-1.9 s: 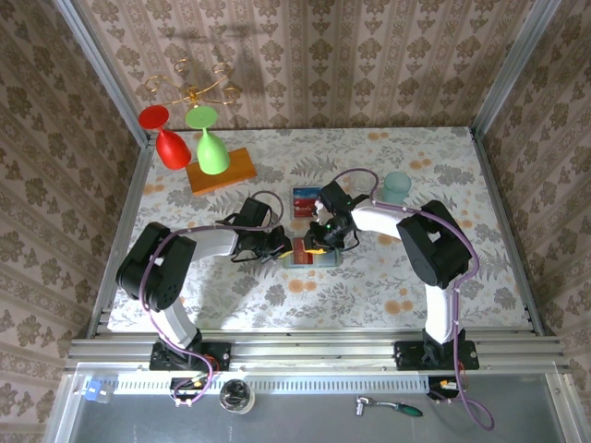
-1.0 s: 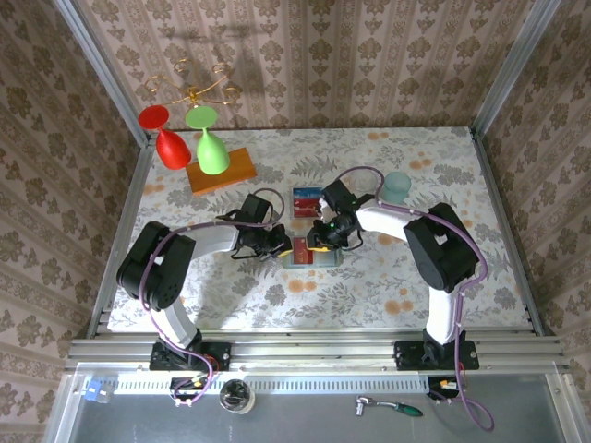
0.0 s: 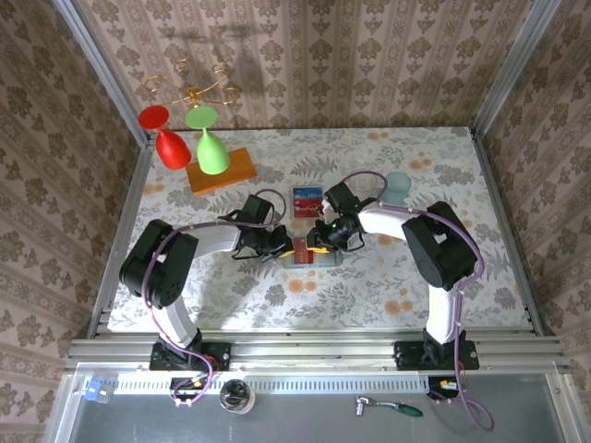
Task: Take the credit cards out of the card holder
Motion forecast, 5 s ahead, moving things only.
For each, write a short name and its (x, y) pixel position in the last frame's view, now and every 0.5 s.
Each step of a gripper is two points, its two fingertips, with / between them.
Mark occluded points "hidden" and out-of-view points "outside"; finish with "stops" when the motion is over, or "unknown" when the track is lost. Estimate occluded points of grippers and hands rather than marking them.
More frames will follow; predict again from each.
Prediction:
red credit card: (303, 251) (304, 250) (304, 249) (307, 249) (313, 242) (319, 236) (323, 227) (321, 211) (319, 195) (309, 196) (308, 200)
robot's right gripper: (308, 247)/(314, 249) (307, 246)/(312, 248) (310, 246)/(313, 247) (315, 245)/(317, 246) (321, 240)/(322, 240) (327, 235)/(328, 236) (330, 214)/(330, 214) (331, 196)/(332, 195) (319, 189)/(319, 189) (309, 192)/(309, 192) (310, 196)/(310, 194)

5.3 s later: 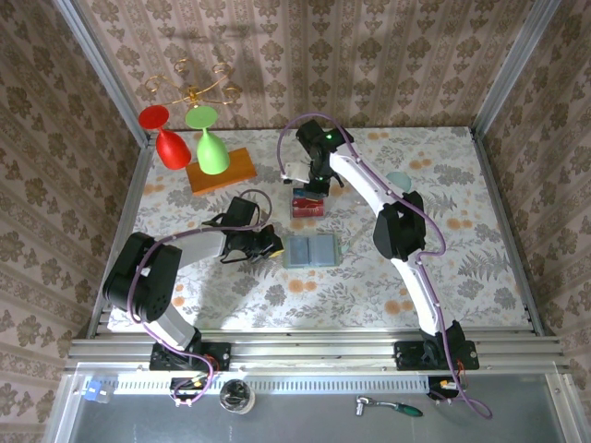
robot's left gripper: (282, 249)/(283, 249) (282, 250)/(282, 250) (282, 248)/(282, 248) (283, 245)/(283, 245) (282, 249)/(283, 249) (283, 252)/(284, 252) (284, 253)/(284, 253) (284, 253)/(284, 253) (284, 253)/(284, 253) (283, 252)/(284, 251) (290, 240)/(295, 238)
robot's right gripper: (312, 196)/(312, 191) (310, 196)/(312, 191) (308, 197)/(313, 194) (307, 214)/(312, 213) (304, 235)/(308, 235) (298, 239)/(304, 240) (298, 245)/(305, 246) (297, 250)/(303, 251) (302, 252)/(309, 253) (304, 251)/(311, 252) (307, 251)/(313, 253)

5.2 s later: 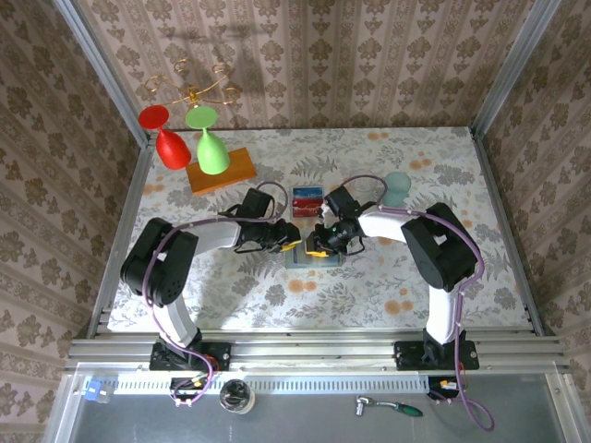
robot's left gripper: (295, 243)/(300, 240) (294, 246)/(301, 242) (298, 245)/(302, 242) (299, 244)/(303, 241) (311, 239)/(319, 234) (322, 239)/(332, 234) (315, 237)/(324, 231) (296, 239)/(303, 234) (294, 241)/(294, 241) (292, 246)/(292, 245) (291, 247)/(292, 247)
robot's right gripper: (308, 251)/(314, 253) (309, 250)/(314, 252) (309, 250)/(314, 252) (311, 246)/(317, 248) (331, 232)/(338, 235) (341, 230)/(348, 233) (338, 232)/(345, 235) (319, 237)/(326, 240) (310, 244)/(316, 246) (306, 240)/(312, 243) (305, 243)/(311, 246)

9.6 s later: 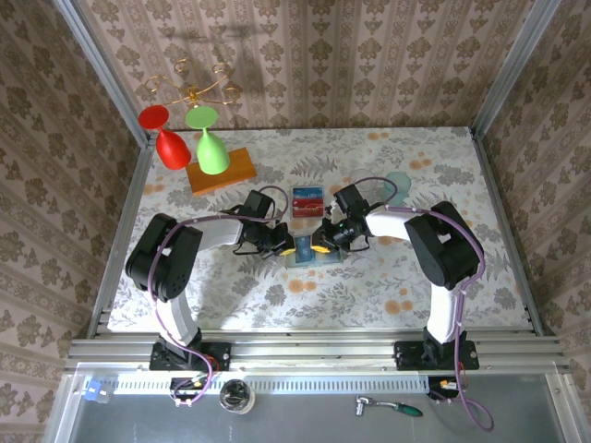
blue credit card: (305, 248) (305, 248) (305, 248) (310, 247) (321, 246) (323, 247) (321, 249) (319, 249) (319, 249) (324, 230) (320, 210)
robot's left gripper: (294, 249)/(294, 249) (293, 249)/(294, 249) (293, 249)/(294, 249) (293, 249)/(294, 249) (294, 249)/(294, 249) (295, 247)/(296, 247) (296, 247)/(296, 247) (296, 247)/(297, 247) (296, 247)/(297, 246) (294, 242)/(294, 242) (289, 235)/(289, 235)
robot's right gripper: (312, 246)/(314, 247) (310, 245)/(313, 247) (310, 246)/(312, 247) (315, 241)/(316, 242) (328, 243)/(329, 243) (326, 240)/(327, 241) (325, 244)/(326, 245) (320, 244)/(324, 244) (322, 244)/(323, 244) (327, 225)/(327, 224) (329, 209)/(330, 209)

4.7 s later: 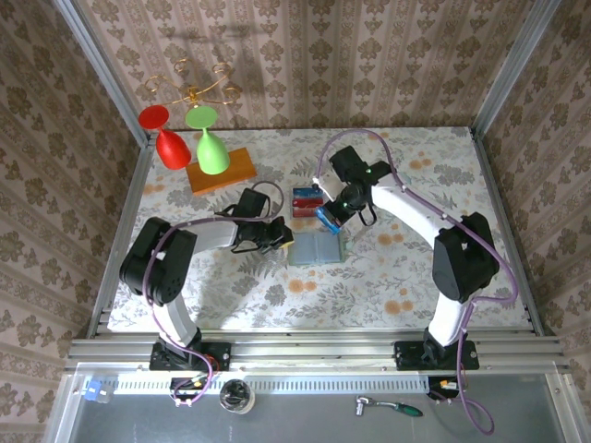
blue credit card: (327, 221) (316, 202) (308, 189) (308, 190) stops
robot's left gripper: (292, 240)/(293, 240) (287, 239)/(288, 238) (286, 238)/(286, 238) (285, 238)/(286, 237) (285, 239)/(285, 238) (285, 239)/(286, 239) (289, 246)/(289, 245) (289, 251)/(290, 251) (289, 251)/(290, 251) (288, 251)/(289, 251) (271, 237)/(280, 233)
robot's right gripper: (329, 218)/(330, 217) (326, 202)/(326, 201) (313, 182)/(313, 182) (311, 184)/(311, 184) (313, 185)/(313, 180) (313, 191)/(314, 189) (313, 219)/(315, 219) (304, 246)/(308, 246) (297, 252)/(303, 253) (305, 254)/(311, 254) (309, 234)/(337, 231)

